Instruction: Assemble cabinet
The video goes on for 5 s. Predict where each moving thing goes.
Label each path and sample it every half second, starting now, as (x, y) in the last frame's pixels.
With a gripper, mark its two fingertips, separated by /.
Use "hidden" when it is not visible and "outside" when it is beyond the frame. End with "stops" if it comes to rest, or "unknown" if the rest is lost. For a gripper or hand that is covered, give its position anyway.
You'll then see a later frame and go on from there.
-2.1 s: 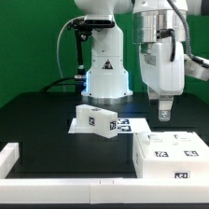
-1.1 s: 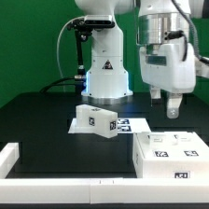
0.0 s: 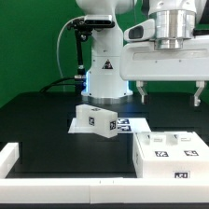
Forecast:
white cabinet body with doors: (174, 159) (174, 159) (174, 159) (174, 159) (174, 159) (174, 159) (174, 159) (174, 159) (174, 159) (174, 159) (173, 153)
gripper: (150, 104)/(191, 106) (150, 108)/(192, 110) (144, 112)/(185, 115) (142, 124)/(183, 128) (132, 124)/(174, 127) (141, 124)/(182, 125) (149, 124)/(189, 124) (139, 138)/(178, 140) (144, 147)/(183, 149) (147, 150)/(179, 152) (156, 151)/(166, 151)

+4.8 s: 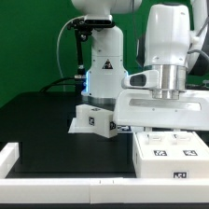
white cabinet body with doors: (173, 158) (172, 146) (172, 145) (172, 138) (171, 127) (169, 128) (172, 135) (170, 141) (170, 146) (176, 147) (179, 147)
gripper: (154, 151)/(169, 152) (156, 133)/(167, 133) (162, 120)/(172, 120) (161, 100)/(172, 100) (159, 94)/(170, 94) (158, 94)/(170, 96) (164, 96)/(176, 97) (166, 96)/(178, 97) (157, 102)/(169, 103) (169, 102)/(179, 103) (170, 100)/(183, 102)

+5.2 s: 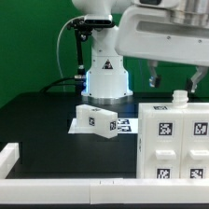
gripper: (157, 83)/(181, 86) (126, 74)/(171, 76) (112, 82)/(155, 85) (106, 86)/(148, 89) (100, 99)/(135, 94) (97, 110)/(130, 107) (96, 113)/(128, 107) (94, 111)/(126, 110) (94, 115)/(125, 113) (88, 122)/(118, 120) (91, 122)/(112, 122)

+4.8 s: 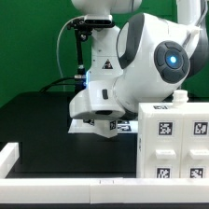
white cabinet top block: (97, 121) (97, 121) (98, 120) (98, 118) (96, 111) (94, 108) (92, 108) (91, 107) (89, 110) (87, 113) (83, 118)
gripper: (89, 122)/(115, 122) (96, 122)/(107, 122) (95, 120)/(106, 121) (95, 119)/(106, 119) (95, 112)/(106, 115) (91, 109)/(102, 112) (89, 110)/(100, 109) (86, 106)/(98, 109) (82, 107)/(93, 114) (83, 110)/(91, 120) (76, 116)/(83, 127)

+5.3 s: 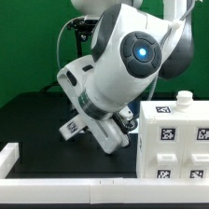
white cabinet body with doors: (181, 147) (179, 146) (177, 145) stops
white cabinet top block: (81, 121) (79, 126) (78, 131) (77, 133) (77, 133) (77, 133) (77, 133) (77, 133) (77, 133) (77, 133) (80, 126)
gripper: (76, 116)/(83, 127) (70, 99)/(90, 129) (70, 96)/(91, 124) (71, 98)/(93, 126) (70, 104)/(94, 125) (68, 110)/(93, 126) (63, 115)/(88, 127) (65, 118)/(90, 130) (63, 119)/(88, 131) (66, 127)/(86, 138) (70, 125)/(88, 133)

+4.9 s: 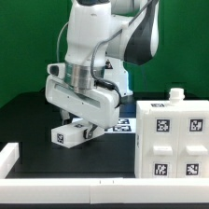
white cabinet top block: (78, 133) (87, 98) (97, 90) (107, 82) (122, 75) (144, 68) (163, 65) (167, 71) (172, 78) (178, 85) (179, 89)
gripper: (67, 128)/(85, 137) (75, 96)/(95, 101) (76, 97)/(96, 102) (100, 72)/(126, 76) (104, 66)/(133, 73) (113, 50)/(146, 57) (144, 59)/(181, 66) (150, 64)/(186, 69) (154, 75)/(190, 82) (162, 80)/(198, 87) (162, 83)/(198, 91)

